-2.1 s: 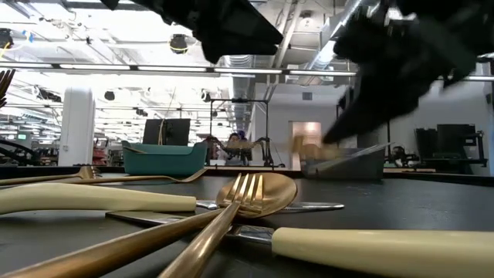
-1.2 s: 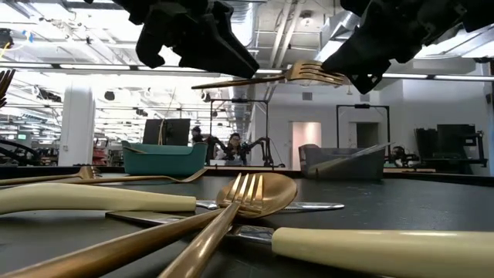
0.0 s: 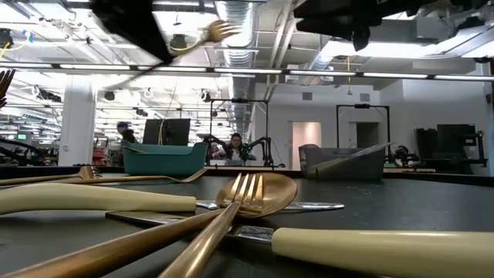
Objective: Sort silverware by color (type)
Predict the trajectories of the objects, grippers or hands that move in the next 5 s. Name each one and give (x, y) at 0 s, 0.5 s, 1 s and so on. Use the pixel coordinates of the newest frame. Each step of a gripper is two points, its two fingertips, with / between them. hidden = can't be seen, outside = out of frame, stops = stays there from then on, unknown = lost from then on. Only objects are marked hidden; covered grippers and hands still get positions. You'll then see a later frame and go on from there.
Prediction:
gold fork: (170, 57) hidden hidden hidden (31, 166) (50, 177) stops
left gripper: (171, 59)/(168, 63) outside outside outside outside outside outside outside outside (56, 124)/(46, 124) (65, 138)/(59, 139)
right gripper: (293, 14)/(295, 27) (294, 29)/(297, 41) (293, 42)/(298, 53) (293, 44)/(298, 55) (293, 45)/(297, 56) (293, 46)/(298, 56) (293, 47)/(298, 58) (292, 45)/(297, 56) (290, 46)/(295, 57) (289, 47)/(294, 59) (296, 58)/(300, 69)

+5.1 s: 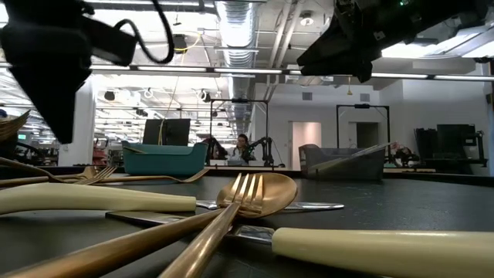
gold fork: (50, 173) (50, 173) (38, 176) stops
gold fork: (46, 178) (46, 178) (35, 178) stops
left gripper: (68, 142)/(62, 142) (11, 179)/(20, 176) (19, 150)/(19, 147) (46, 112)/(42, 110) outside outside outside outside outside outside outside

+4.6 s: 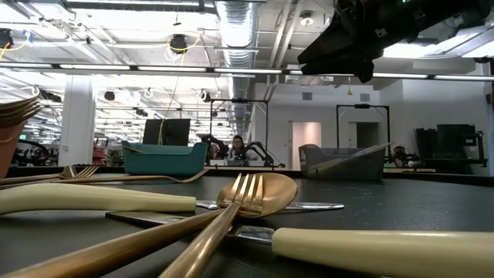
gold fork: (137, 178) (137, 178) (137, 178) (137, 178) (137, 178) (136, 169) (132, 144) (117, 119) (55, 86) (27, 96) (14, 114)
left gripper: outside outside (39, 96)/(34, 96) (137, 118)/(132, 120) (165, 163)/(161, 162) (154, 173)/(151, 171) (160, 147)/(157, 146) (147, 120)/(144, 120) (59, 90)/(55, 89) outside outside
right gripper: (298, 59)/(302, 70) (298, 59)/(302, 70) (298, 59)/(302, 70) (303, 65)/(306, 76) (309, 76)/(312, 86) (310, 77)/(313, 87) (310, 77)/(313, 87) (310, 77)/(313, 87) (311, 77)/(315, 87) (311, 77)/(315, 87) (309, 72)/(312, 83)

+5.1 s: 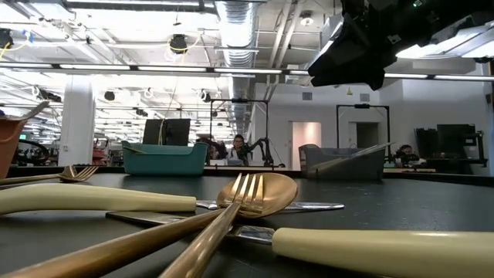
gold fork: (39, 179) (39, 179) (39, 179) (39, 179) (42, 179) (46, 179) (55, 179) (56, 179) (56, 179) (56, 179) (83, 181)
gold fork: (12, 117) (6, 130) (6, 130) (6, 129) (5, 127) (3, 124) (5, 126) stops
gold fork: (35, 178) (35, 178) (35, 178) (36, 177) (41, 176) (47, 174) (73, 163) (78, 172) (79, 175) (79, 179) (90, 176)
left gripper: outside (31, 103)/(28, 103) (74, 127)/(71, 126) (107, 149)/(104, 148) (95, 163)/(95, 161) (84, 176)/(85, 173) (119, 141)/(116, 140) (75, 102)/(70, 103) (92, 130)/(88, 131) (83, 174)/(86, 171) (113, 177)/(114, 174)
right gripper: (308, 71)/(311, 82) (307, 71)/(311, 82) (310, 75)/(314, 86) (313, 80)/(317, 91) (315, 85)/(318, 96) (316, 91)/(320, 101) (316, 92)/(320, 102) (314, 93)/(318, 103) (311, 88)/(315, 99) stops

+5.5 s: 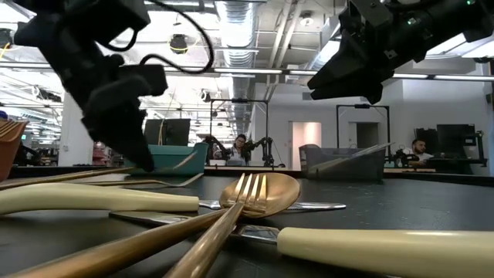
gold fork: (104, 171) (113, 175) (114, 181) (113, 181) (110, 181) (108, 181) (108, 181) (102, 176) (64, 103) (37, 100) (32, 127)
left gripper: (152, 170)/(149, 169) (165, 161)/(159, 163) (173, 158)/(166, 161) (173, 168)/(167, 169) (164, 174)/(160, 173) (151, 176)/(150, 174) (131, 187)/(134, 183) (131, 179)/(129, 177) (92, 104)/(87, 105) (50, 102)/(44, 103) (36, 129)/(29, 132)

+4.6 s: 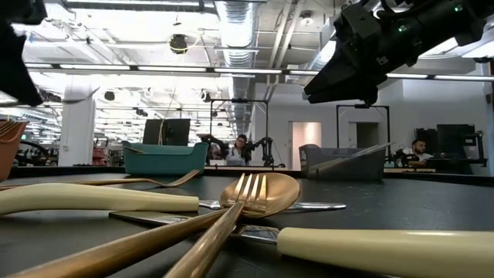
gold fork: (32, 101) (32, 136) (36, 139) (19, 126) (6, 127) (11, 128) (14, 130) (11, 133) stops
left gripper: (40, 103)/(34, 105) (35, 138)/(28, 141) (36, 139)/(29, 142) outside outside outside outside (55, 102)/(50, 106) (139, 111)/(131, 120) (140, 145)/(134, 152) (144, 157)/(138, 163)

